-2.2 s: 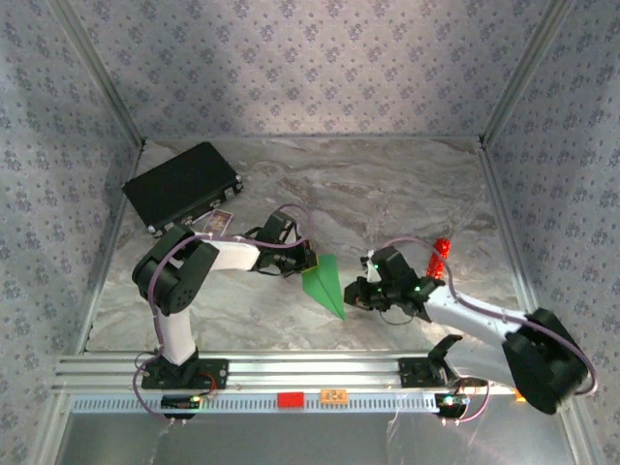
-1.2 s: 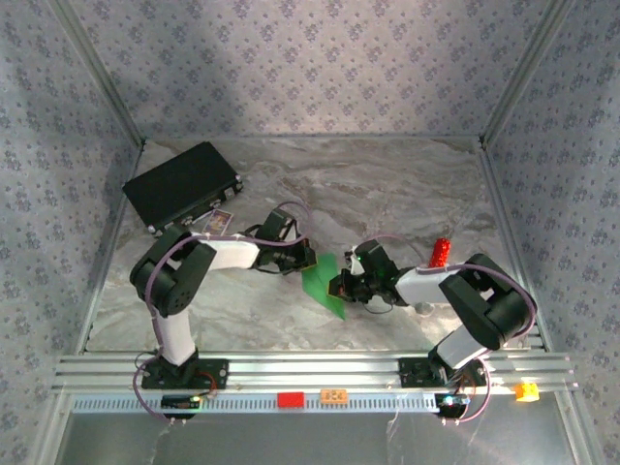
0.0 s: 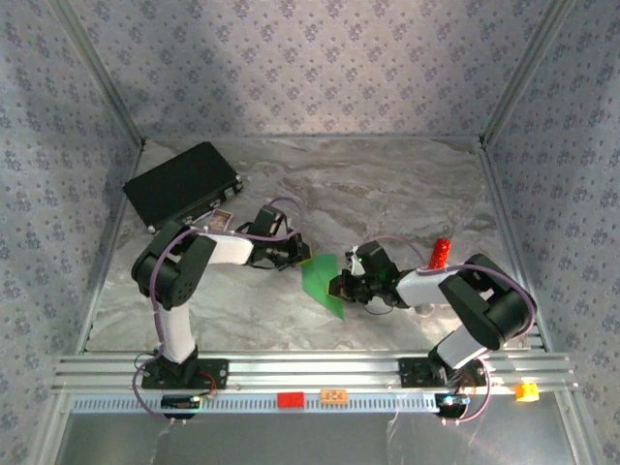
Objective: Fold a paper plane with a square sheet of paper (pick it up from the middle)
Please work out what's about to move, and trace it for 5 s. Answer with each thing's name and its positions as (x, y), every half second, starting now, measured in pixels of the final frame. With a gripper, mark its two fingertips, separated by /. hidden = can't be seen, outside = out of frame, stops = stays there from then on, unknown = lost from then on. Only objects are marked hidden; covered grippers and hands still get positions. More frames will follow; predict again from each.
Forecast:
robot's left gripper: (310, 257)/(310, 257) (302, 247)/(302, 247) (325, 261)/(325, 261) (323, 269)/(323, 269) (313, 257)/(313, 257) (308, 248)/(310, 247) (326, 269)/(326, 268) stops
robot's right gripper: (328, 292)/(328, 292) (328, 292)/(329, 292) (329, 292)/(329, 293) (329, 293)/(329, 293) (329, 293)/(330, 293) (330, 293)/(331, 293) (330, 293)/(331, 293) (328, 290)/(329, 290) (335, 310)/(336, 310) (350, 325)/(351, 325) (341, 311)/(342, 312)

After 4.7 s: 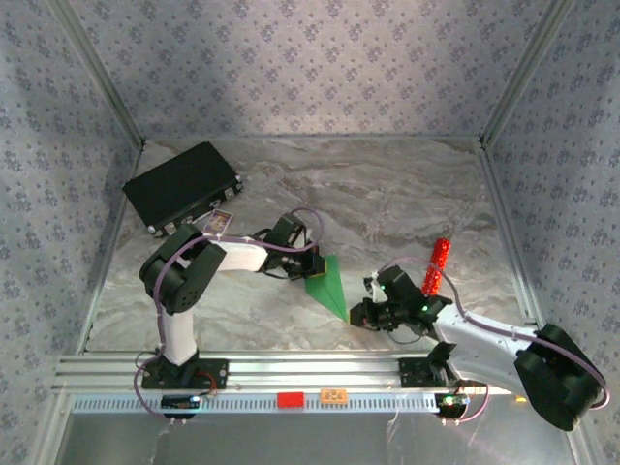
green folded paper: (326, 285) (326, 285) (326, 285) (326, 284) (325, 283) (325, 283) (325, 282) (330, 276) (337, 268) (339, 269) (342, 271)
robot's left gripper: (325, 272)/(325, 272) (325, 272)/(325, 272) (325, 272)/(325, 272) (325, 271)/(325, 271) (323, 269)/(323, 269) (323, 269)/(323, 269) (323, 269)/(323, 269) (321, 268)/(326, 265) (309, 246)/(319, 242) (284, 248)/(297, 244) (256, 243)/(270, 238)
robot's right gripper: (348, 321)/(349, 321) (342, 316)/(343, 316) (350, 325)/(351, 325) (343, 313)/(351, 316) (342, 314)/(351, 319) (338, 307)/(346, 312) (337, 301)/(343, 304) (340, 300)/(341, 301) (350, 290)/(351, 291) (363, 282)/(364, 282) (370, 276)/(370, 276)

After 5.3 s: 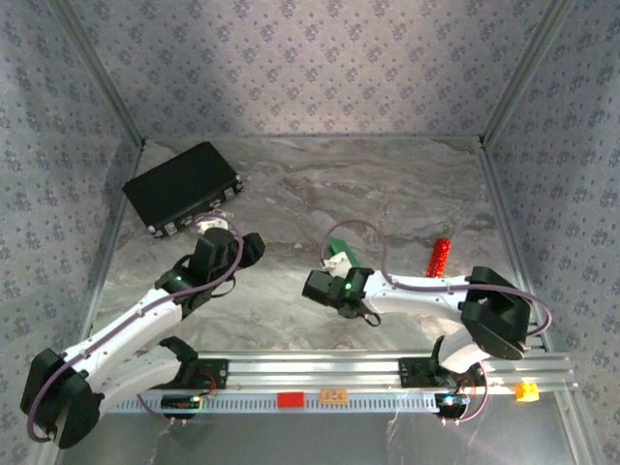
green folded paper: (343, 271) (334, 272) (333, 273) (333, 274) (333, 276) (333, 278) (333, 278) (333, 281) stops
robot's left gripper: (244, 246)/(259, 240) (242, 249)/(257, 242) (263, 258)/(275, 253) (266, 258)/(278, 253) (274, 258)/(282, 254) (315, 259)/(318, 258) (327, 265)/(328, 265) (327, 272)/(327, 272) stops
robot's right gripper: (355, 288)/(357, 287) (329, 289)/(343, 285) (334, 284)/(337, 284) (331, 291)/(333, 292) (324, 290)/(325, 292) (354, 277)/(357, 278) (360, 287)/(363, 289) (359, 287)/(362, 289) (353, 287)/(360, 292) (349, 290)/(355, 295) (348, 282)/(355, 287)

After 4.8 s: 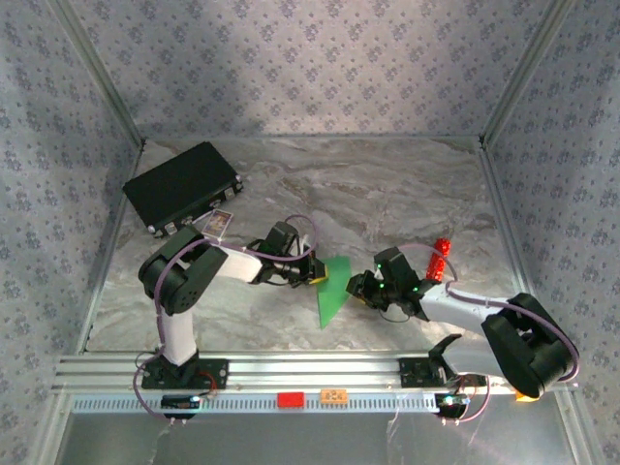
robot's right gripper: (347, 289)/(354, 293) (352, 274)/(359, 280) (348, 278)/(355, 284) (345, 279)/(352, 284) (348, 282)/(356, 287) (344, 279)/(350, 283) (342, 279)/(348, 283) (343, 280)/(348, 283) (342, 278)/(345, 281) (344, 275)/(345, 275) (348, 272)/(350, 273)

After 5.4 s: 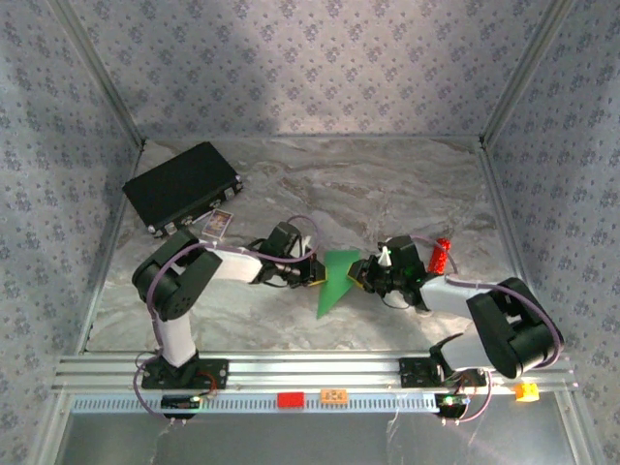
robot's left gripper: (326, 279)/(327, 279) (327, 279)/(327, 279) (325, 276)/(328, 275) (329, 291)/(338, 295) (326, 290)/(337, 298) (326, 293)/(335, 300) (328, 293)/(337, 301) (325, 292)/(332, 298) (327, 293)/(331, 296) stops

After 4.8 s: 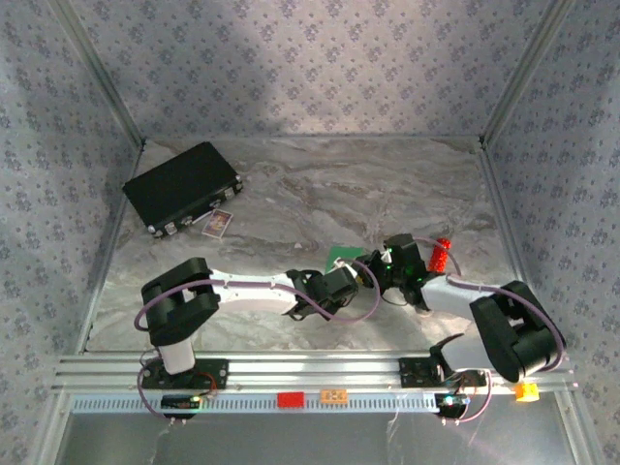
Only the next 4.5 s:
robot's right gripper: (349, 267)/(351, 270) (367, 259)/(373, 268) (369, 265)/(376, 274) (355, 260)/(364, 270) (351, 266)/(362, 277) (350, 269)/(354, 273) (352, 271)/(352, 272) (351, 270)/(352, 270) stops

